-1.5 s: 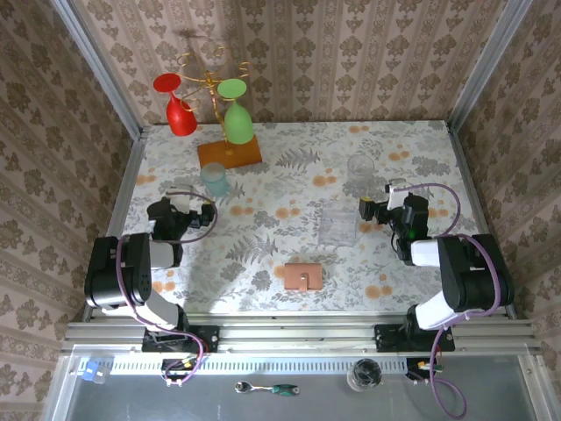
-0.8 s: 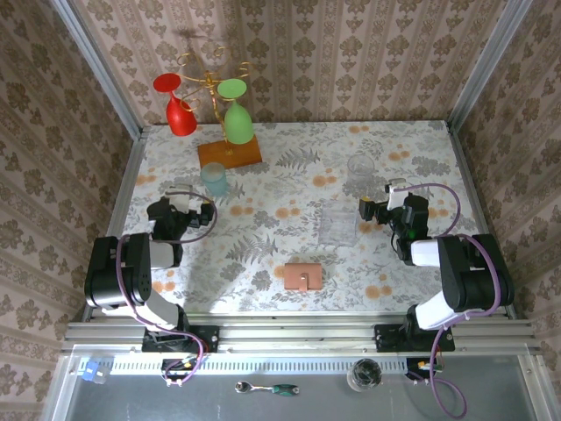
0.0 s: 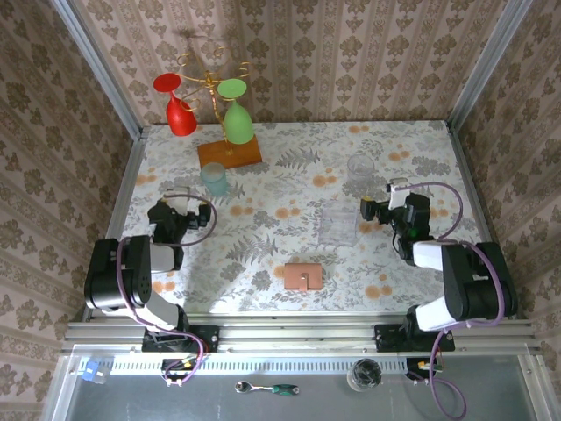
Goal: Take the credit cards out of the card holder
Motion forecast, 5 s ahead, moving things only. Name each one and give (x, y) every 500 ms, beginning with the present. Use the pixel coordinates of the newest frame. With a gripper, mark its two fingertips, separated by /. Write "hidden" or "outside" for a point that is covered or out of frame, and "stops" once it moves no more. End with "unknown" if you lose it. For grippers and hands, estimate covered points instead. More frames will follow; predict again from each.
clear plastic tray: (337, 226) (337, 226) (337, 226) (337, 226) (337, 226) (329, 219) (310, 200) (300, 191) stops
robot's left gripper: (175, 197)/(204, 200) (167, 180)/(199, 182) (165, 176)/(198, 174) (162, 182)/(195, 180) stops
robot's right gripper: (366, 197)/(394, 193) (365, 185)/(392, 184) (359, 203)/(375, 205) (358, 218)/(366, 220) (353, 217)/(357, 219) (349, 214)/(350, 215) (323, 191)/(324, 191) (312, 180)/(313, 180) stops

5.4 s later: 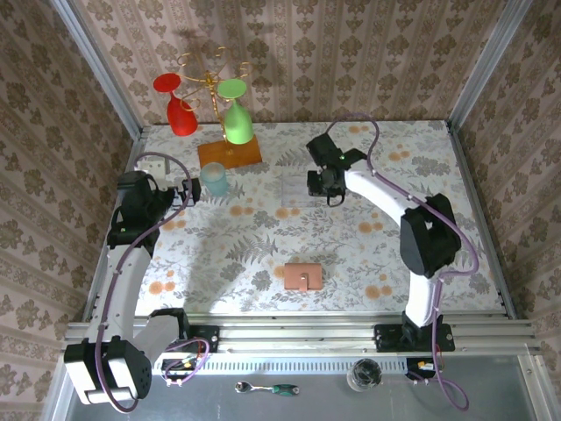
pink leather card holder: (303, 276) (303, 276) (303, 276) (296, 271) (294, 265) (293, 262) (292, 262) (289, 261) (288, 261) (288, 261) (293, 254)
robot's left gripper: (160, 182)/(193, 181) (163, 182)/(196, 181) (172, 180)/(204, 181) (172, 180)/(204, 182) (172, 180)/(204, 182) (172, 180)/(205, 182) (173, 180)/(205, 182) (173, 181)/(205, 183) (175, 191)/(205, 187) (174, 193)/(205, 189) (181, 195)/(211, 189)
robot's right gripper: (315, 190)/(321, 191) (299, 257)/(311, 255) (293, 300)/(318, 293) (286, 289)/(312, 284) (278, 255)/(307, 255) (279, 258)/(310, 256) (280, 263)/(307, 262) (280, 255)/(303, 254) (276, 253)/(306, 251) (276, 262)/(304, 259) (282, 253)/(304, 251)

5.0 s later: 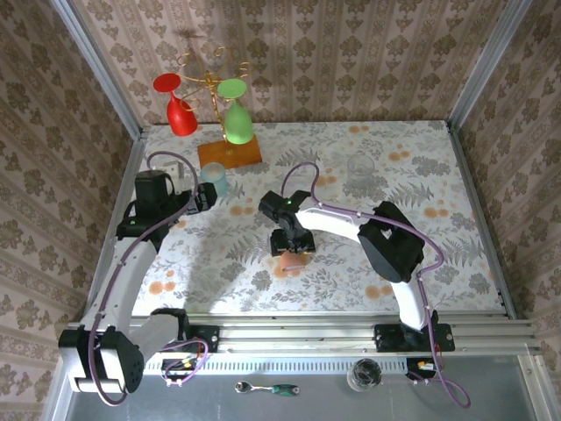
pink leather card holder: (293, 254) (299, 235) stops
robot's left gripper: (181, 195)/(210, 189) (214, 207)/(240, 201) (228, 219)/(251, 210) (237, 217)/(253, 209) (243, 218)/(254, 212) (252, 221)/(259, 217) (268, 225)/(273, 222) (282, 226)/(286, 224) (285, 230)/(288, 228) stops
robot's right gripper: (282, 253)/(304, 251) (288, 235)/(309, 234) (285, 234)/(310, 233) (290, 229)/(306, 227) (292, 232)/(304, 231) (294, 232)/(302, 231) (297, 232)/(300, 231) (298, 231)/(299, 231) (299, 230)/(301, 230) (308, 229)/(311, 229) (314, 234)/(320, 234)

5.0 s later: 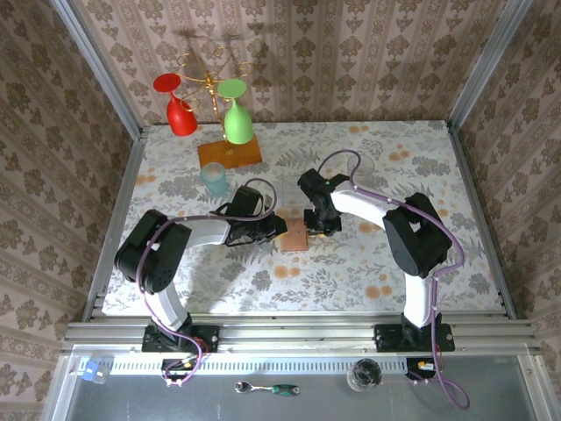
pink leather card holder: (295, 234) (295, 234) (295, 234) (295, 234) (295, 233) (291, 230) (282, 231) (284, 232) (289, 232) (294, 233) (296, 233)
robot's left gripper: (284, 232)/(287, 230) (284, 232)/(287, 230) (284, 232)/(288, 230) (278, 222)/(282, 219) (258, 207)/(262, 204) (247, 209)/(250, 206) (245, 215)/(248, 212) (265, 224)/(267, 223) (276, 227)/(276, 227) (273, 233)/(273, 233) (269, 231)/(269, 231)
robot's right gripper: (314, 234)/(320, 234) (310, 235)/(315, 236) (308, 234)/(312, 234) (310, 233)/(311, 233) (311, 230)/(312, 230) (302, 222)/(303, 223) (294, 218)/(295, 218) (308, 221)/(309, 221) (326, 231)/(327, 231) (326, 228)/(327, 228) (322, 232)/(323, 232)

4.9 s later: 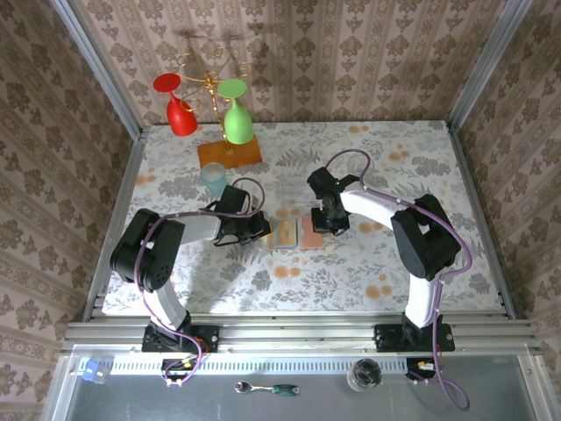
robot's left gripper: (270, 232)/(270, 232) (269, 231)/(269, 231) (264, 231)/(264, 231) (263, 231)/(264, 231) (260, 231)/(260, 230) (261, 230)/(261, 230) (265, 227)/(265, 227) (269, 225)/(269, 225) (272, 226)/(273, 226) (276, 224)/(277, 224) (279, 224)/(279, 224)
robot's right gripper: (323, 231)/(324, 231) (321, 232)/(321, 232) (326, 233)/(333, 233) (326, 235)/(342, 233) (326, 230)/(343, 228) (332, 226)/(350, 224) (336, 228)/(353, 226) (337, 233)/(354, 231) (334, 229)/(350, 227) stops

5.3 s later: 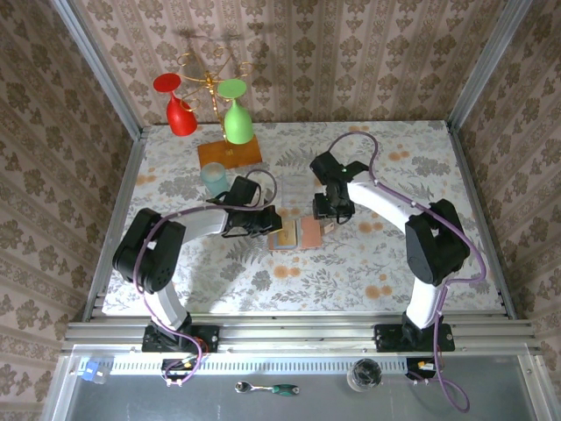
robot's right gripper: (321, 215)/(336, 214) (296, 219)/(305, 220) (290, 226)/(296, 227) (290, 226)/(295, 227) (291, 229)/(295, 230) (292, 230)/(294, 230) (291, 229)/(295, 230) stops

